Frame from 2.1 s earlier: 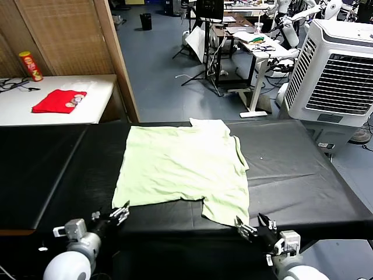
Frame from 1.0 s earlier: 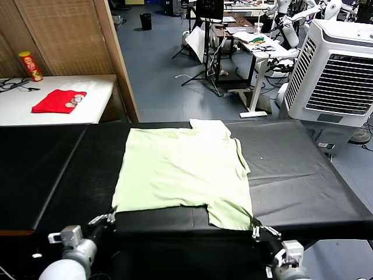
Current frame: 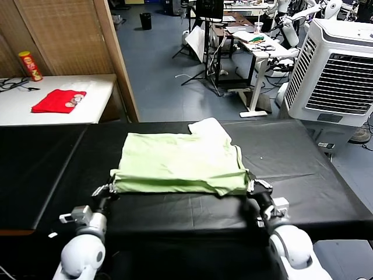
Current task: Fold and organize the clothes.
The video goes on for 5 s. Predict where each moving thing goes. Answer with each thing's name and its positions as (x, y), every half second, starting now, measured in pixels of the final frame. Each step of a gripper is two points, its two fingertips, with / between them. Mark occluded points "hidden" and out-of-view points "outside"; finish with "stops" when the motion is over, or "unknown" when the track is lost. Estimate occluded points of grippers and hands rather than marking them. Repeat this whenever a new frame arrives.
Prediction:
light green shirt: (185, 160) (183, 158) (182, 158) (182, 160) (181, 168) (180, 176) (178, 187) stops
robot's left gripper: (114, 176)/(115, 176) (113, 171)/(115, 171) (105, 176)/(125, 174) (107, 188)/(123, 186) (114, 191)/(116, 191) (108, 203)/(110, 203) (96, 222)/(104, 223) (87, 202)/(112, 200) (108, 154)/(128, 151) (109, 154)/(127, 152) (117, 153)/(124, 153)
robot's right gripper: (243, 167)/(241, 167) (240, 160)/(233, 162) (251, 175)/(230, 182) (239, 187)/(230, 190) (241, 186)/(239, 187) (243, 213)/(241, 214) (252, 224)/(237, 230) (258, 164)/(235, 170) (241, 134)/(222, 137) (228, 134)/(211, 136) (219, 140)/(214, 141)

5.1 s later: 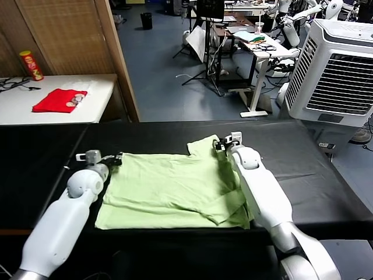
light green shirt: (177, 188) (177, 189) (177, 190) (176, 193) (175, 198) (175, 202) (175, 202) (175, 202) (175, 202) (173, 198) (170, 197)
robot's left gripper: (120, 153)/(123, 153) (121, 151)/(123, 150) (111, 154)/(113, 154) (112, 158)/(114, 158) (109, 173)/(111, 173) (100, 190)/(102, 190) (96, 199)/(107, 200) (93, 185)/(116, 184) (104, 185)/(123, 182) (108, 181)/(110, 181) (99, 178)/(108, 177)
robot's right gripper: (217, 141)/(215, 141) (221, 133)/(219, 134) (227, 147)/(226, 148) (238, 156)/(236, 156) (241, 177)/(239, 177) (240, 191)/(238, 191) (248, 182)/(231, 187) (246, 167)/(226, 172) (237, 170)/(226, 172) (233, 169)/(231, 169) (239, 165)/(224, 168)

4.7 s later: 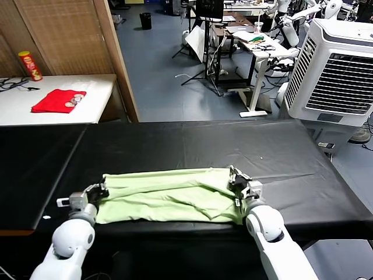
light green shirt: (172, 196) (168, 197) (166, 197) (156, 196) (125, 194) (141, 194) (150, 194) stops
robot's left gripper: (105, 179)/(107, 178) (90, 179)/(109, 177) (95, 197)/(115, 193) (104, 195)/(106, 195) (59, 179)/(62, 180) (119, 183)/(121, 183) (163, 181)/(165, 181) (170, 182)/(179, 179) (127, 173)/(148, 172) (115, 180)/(136, 178) (114, 189)/(129, 180)
robot's right gripper: (230, 168)/(228, 168) (245, 165)/(224, 169) (241, 169)/(220, 174) (241, 168)/(218, 172) (245, 171)/(222, 175) (248, 177)/(224, 181) (247, 180)/(223, 183) (236, 181)/(213, 185) (200, 175)/(179, 184) (196, 178)/(176, 189) (211, 171)/(189, 180)

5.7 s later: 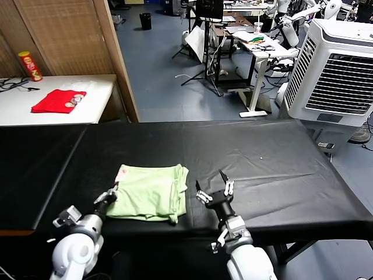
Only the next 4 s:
light green shirt: (149, 193) (102, 181) (85, 176) (115, 182) (125, 185) (125, 185) (129, 183) (137, 180) (144, 176)
robot's left gripper: (120, 186)/(121, 185) (81, 173)/(83, 172) (48, 148)/(51, 148) (128, 169)/(130, 169) (152, 172)/(173, 173) (131, 173)/(155, 173) (120, 182)/(144, 182) (114, 187)/(139, 186) (108, 194)/(133, 193)
robot's right gripper: (217, 173)/(194, 181) (224, 176)/(201, 184) (223, 177)/(200, 185) (223, 182)/(200, 190) (209, 188)/(188, 195) (178, 185)/(159, 186) (168, 180)/(155, 180) (166, 163)/(164, 163) (200, 154)/(188, 167)

